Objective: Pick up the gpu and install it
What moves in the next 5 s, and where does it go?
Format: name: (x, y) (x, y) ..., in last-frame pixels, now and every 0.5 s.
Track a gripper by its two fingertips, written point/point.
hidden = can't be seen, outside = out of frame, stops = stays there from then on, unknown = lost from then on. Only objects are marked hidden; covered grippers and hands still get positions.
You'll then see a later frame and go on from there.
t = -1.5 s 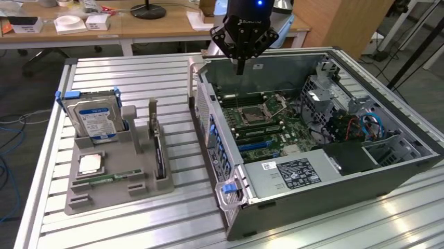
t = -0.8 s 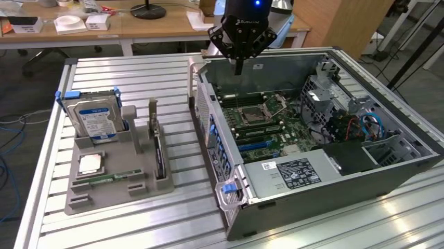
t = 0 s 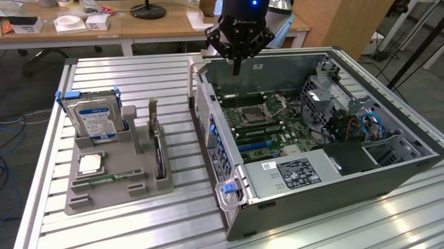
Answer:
gripper: (234, 74)/(233, 74) (232, 74)/(232, 74) (230, 74)/(230, 74) (229, 74)/(228, 74) (227, 74)/(226, 74) (224, 74)/(224, 74) (222, 75)/(222, 75) (220, 75)/(219, 75) (216, 75)/(216, 75) (213, 75)/(213, 75) (210, 76)/(209, 76)

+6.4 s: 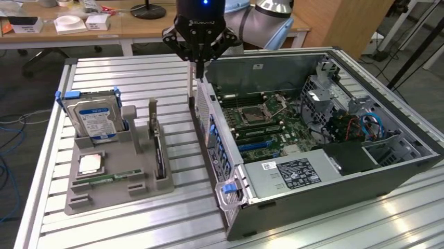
gripper: (198, 77)/(198, 77) (194, 77)/(194, 77) (189, 77)/(189, 77) (187, 78)/(187, 78) (184, 78)/(184, 78) (179, 78)/(179, 78) (173, 79)/(173, 79) (167, 79)/(166, 79) (160, 80)/(160, 80) (154, 81)/(153, 81) (148, 81)/(148, 81)

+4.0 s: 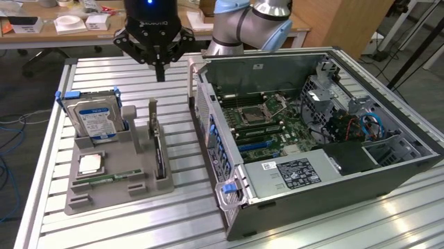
gripper: (160, 80)/(160, 80) (154, 81)/(153, 81) (148, 81)/(148, 81) (148, 81)/(147, 81) (148, 81)/(147, 81) (151, 81)/(143, 81) (156, 80)/(138, 81) (158, 80)/(137, 81) (158, 81)/(137, 82) (158, 82)/(137, 84) (159, 85)/(137, 86)

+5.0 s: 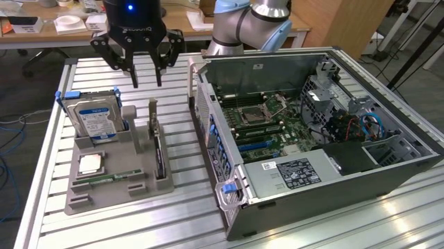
gripper: (159, 85)/(137, 86) (159, 86)/(138, 88) (159, 89)/(138, 90) (159, 91)/(138, 93) (160, 94)/(139, 96) (160, 97)/(139, 99) (161, 100)/(140, 102) (162, 102)/(141, 104) (164, 105)/(143, 106) (165, 107)/(144, 109) (166, 110)/(145, 111)

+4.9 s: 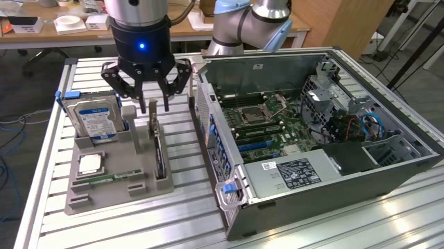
gripper: (166, 109)/(145, 111) (167, 112)/(146, 113) (168, 114)/(148, 116) (169, 116)/(149, 118) (170, 118)/(150, 120) (171, 120)/(151, 122) (172, 122)/(152, 124) (173, 124)/(153, 126) (173, 126)/(153, 128) stops

